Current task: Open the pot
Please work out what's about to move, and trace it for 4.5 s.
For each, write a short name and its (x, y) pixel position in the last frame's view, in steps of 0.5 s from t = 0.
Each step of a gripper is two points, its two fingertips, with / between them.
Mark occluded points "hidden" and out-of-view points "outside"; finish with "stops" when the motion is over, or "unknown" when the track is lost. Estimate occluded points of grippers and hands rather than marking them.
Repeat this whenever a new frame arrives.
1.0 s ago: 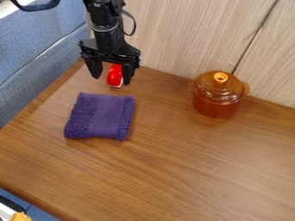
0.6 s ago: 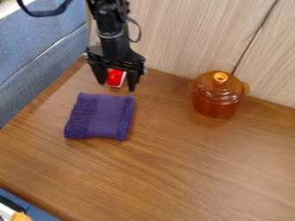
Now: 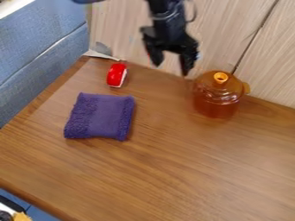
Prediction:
amber glass pot lid: (218, 86) (218, 86) (218, 86) (218, 86) (218, 88) (212, 89) (186, 82) (160, 75) (152, 85) (152, 89)
black robot gripper: (157, 66)/(185, 75) (197, 56)/(224, 67) (204, 66)/(230, 79) (208, 74)/(228, 86) (210, 78)/(226, 88) (207, 79)/(219, 87) (180, 73)/(192, 80) (152, 66)/(165, 72) (145, 77)/(157, 82) (145, 81)/(158, 86)

